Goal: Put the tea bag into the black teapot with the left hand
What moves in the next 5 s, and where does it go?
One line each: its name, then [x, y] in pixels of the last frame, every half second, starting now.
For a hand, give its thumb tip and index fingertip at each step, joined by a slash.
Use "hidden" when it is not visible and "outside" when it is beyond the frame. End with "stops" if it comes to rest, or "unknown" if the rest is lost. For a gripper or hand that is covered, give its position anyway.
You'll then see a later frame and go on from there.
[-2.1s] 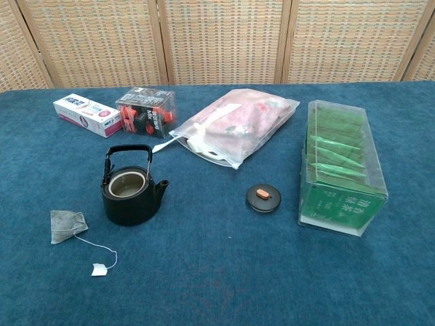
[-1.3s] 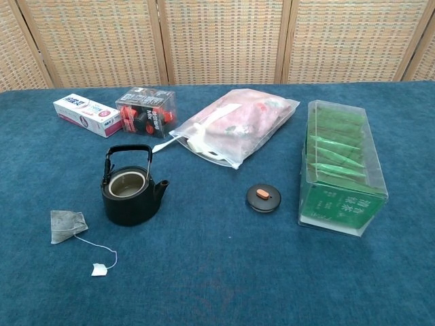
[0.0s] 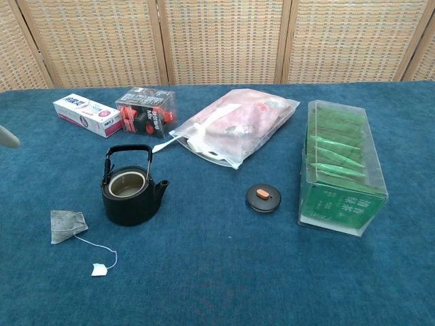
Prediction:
tea bag with string and tag: [69, 227] [69, 227] [69, 227] [69, 227] [69, 227] [69, 227] [69, 227] [69, 227] [69, 227] [81, 231] [103, 230]
left robot hand: [0, 194]/[18, 145] [29, 235]/[56, 208] [61, 265]/[79, 243] [70, 286]/[84, 266] [75, 270]/[87, 251] [84, 274]/[95, 257] [94, 274]/[104, 259] [96, 276]/[102, 267] [98, 276]/[99, 271] [92, 227]/[92, 223] [83, 155]/[83, 151]

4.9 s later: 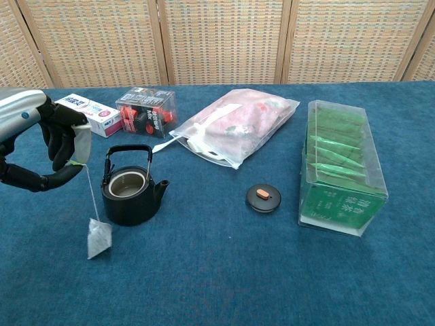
tea bag with string and tag: [99, 237] [118, 202] [125, 190] [133, 171] [125, 180] stops
left robot hand: [82, 166]/[82, 162] [88, 113]/[88, 107] [94, 91]/[94, 86] [89, 95]/[89, 90] [73, 128]/[73, 124] [56, 175]/[61, 170] [41, 207]/[62, 193] [37, 218]/[88, 175] [49, 184]/[106, 164] [62, 189]/[115, 174] [72, 192]/[122, 179]

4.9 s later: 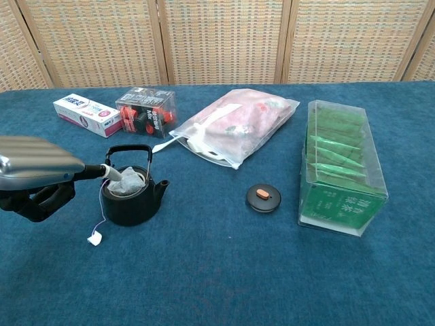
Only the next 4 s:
left robot hand: [71, 191]/[121, 178] [79, 196]/[125, 185] [87, 195]/[133, 185] [85, 188]/[133, 178] [83, 195]/[130, 185] [76, 184]/[127, 168] [55, 170]/[108, 146] [31, 160]/[84, 128] outside

